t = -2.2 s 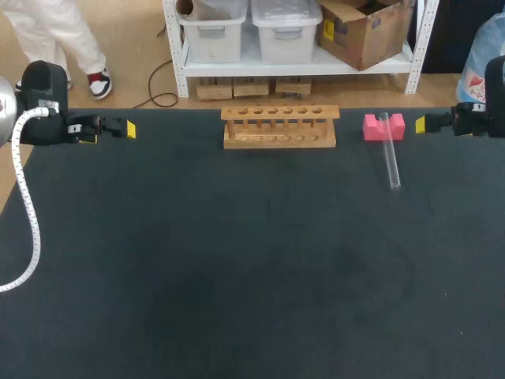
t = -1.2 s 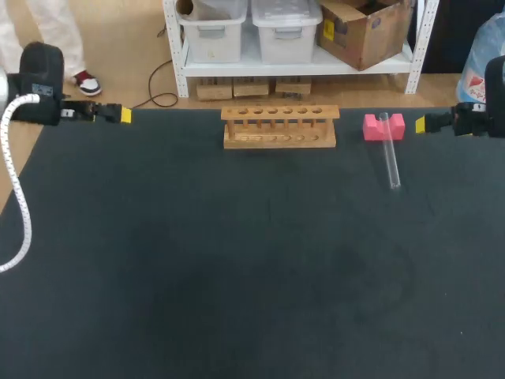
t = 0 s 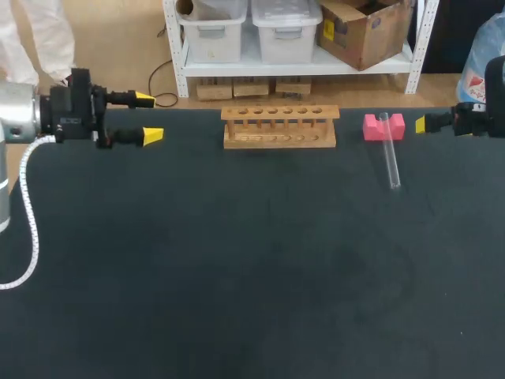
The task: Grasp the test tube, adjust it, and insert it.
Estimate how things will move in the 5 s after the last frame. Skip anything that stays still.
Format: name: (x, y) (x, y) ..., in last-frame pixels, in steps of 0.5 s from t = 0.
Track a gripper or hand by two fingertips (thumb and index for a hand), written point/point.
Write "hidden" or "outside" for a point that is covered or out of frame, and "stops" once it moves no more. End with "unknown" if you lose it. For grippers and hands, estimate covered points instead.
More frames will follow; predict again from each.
robot's right gripper: (419, 128)/(456, 131) (419, 128)/(456, 131) (419, 133)/(456, 135) (409, 115)/(451, 112) (407, 120)/(451, 116) (399, 120)/(445, 113) (394, 119)/(441, 112) (379, 131)/(425, 128) (374, 141)/(417, 137) (371, 147)/(411, 143) (379, 150)/(404, 147)

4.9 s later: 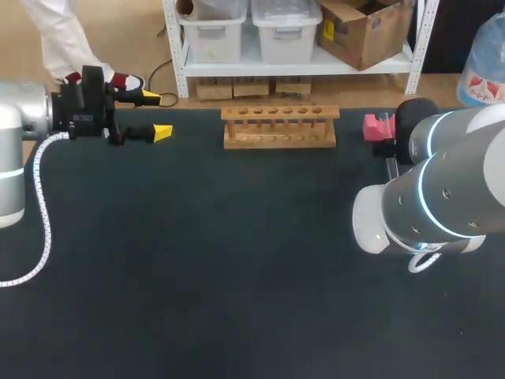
clear glass test tube: (390, 151) (390, 151) (390, 151) (392, 151) (392, 147) (391, 141) (381, 124) (349, 116) (326, 119) (310, 122) (307, 125)
robot's right gripper: (379, 149)/(403, 147) (381, 152)/(400, 151) (382, 154)/(399, 152) (386, 153)/(396, 153) (389, 153)/(398, 152) (386, 142)/(396, 142) (379, 127)/(389, 127) (346, 118)/(356, 118) (316, 119)/(326, 119) (306, 126)/(315, 126) (302, 128)/(312, 128)

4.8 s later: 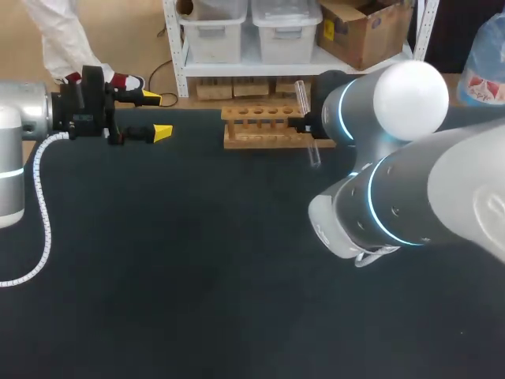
clear glass test tube: (308, 124) (306, 126) (307, 125) (307, 123) (307, 123) (311, 121) (326, 109) (344, 101) stops
robot's right gripper: (303, 127)/(312, 127) (302, 130)/(311, 130) (302, 128)/(311, 128) (304, 125)/(313, 125) (302, 128)/(311, 128) (304, 124)/(312, 124) (319, 112)/(328, 111) (339, 106)/(349, 105) stops

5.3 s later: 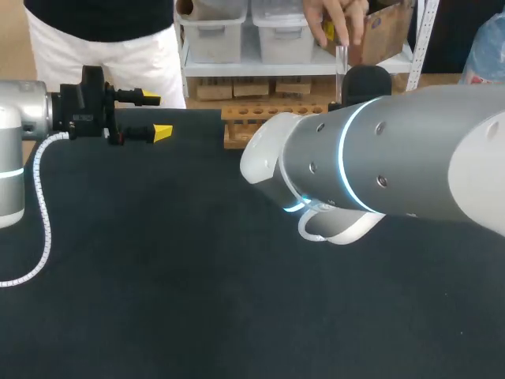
clear glass test tube: (342, 102) (341, 102) (341, 104) (339, 107) (327, 117) (314, 121) (309, 122) (306, 124) (306, 124) (307, 119) (305, 119)
human hand: (324, 45)/(346, 44) (329, 58)/(343, 60) (320, 55)/(344, 55) outside outside outside outside outside outside outside outside
robot's right gripper: (336, 108)/(347, 107) (336, 108)/(347, 107) (337, 108)/(347, 107) (335, 110)/(346, 109) (322, 122)/(332, 122) (309, 126)/(318, 125) (303, 125)/(312, 124) (301, 128)/(310, 127) (301, 130)/(310, 129) (302, 122)/(311, 121) (301, 123)/(309, 122)

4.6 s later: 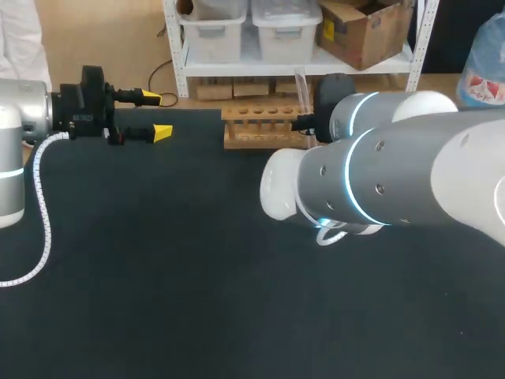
clear glass test tube: (308, 118) (305, 120) (304, 124) (305, 125) (312, 123) (326, 119) (337, 116) (339, 115) (341, 114) (342, 111) (335, 93)
robot's right gripper: (302, 121)/(311, 120) (299, 125)/(308, 124) (300, 129)/(309, 128) (300, 133)/(309, 133) (300, 126)/(309, 125) (319, 119)/(328, 119) (333, 119)/(344, 119) (338, 119)/(348, 119) (338, 119)/(348, 119) (337, 117)/(348, 118) (330, 100)/(340, 101)

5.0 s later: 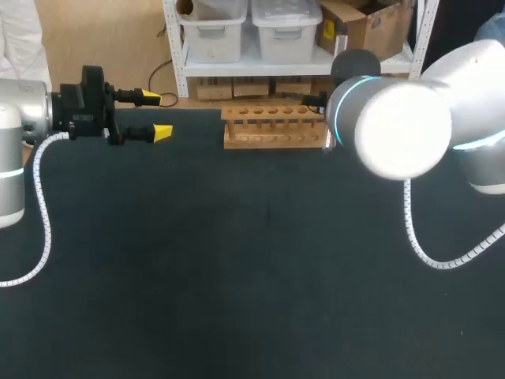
clear glass test tube: (335, 93) (335, 77) (328, 71) (322, 68) (317, 66) (313, 66) (312, 68) (312, 69) (312, 73) (311, 76) (310, 80)
robot's right gripper: (330, 100)/(340, 101) (333, 77)/(344, 78) (326, 64)/(337, 65) (319, 62)/(329, 64) (313, 62)/(323, 63) (309, 64)/(319, 65) (307, 65)/(317, 66) (308, 66)/(317, 68) (306, 70)/(316, 71) (307, 73)/(316, 75) (305, 78)/(315, 80)

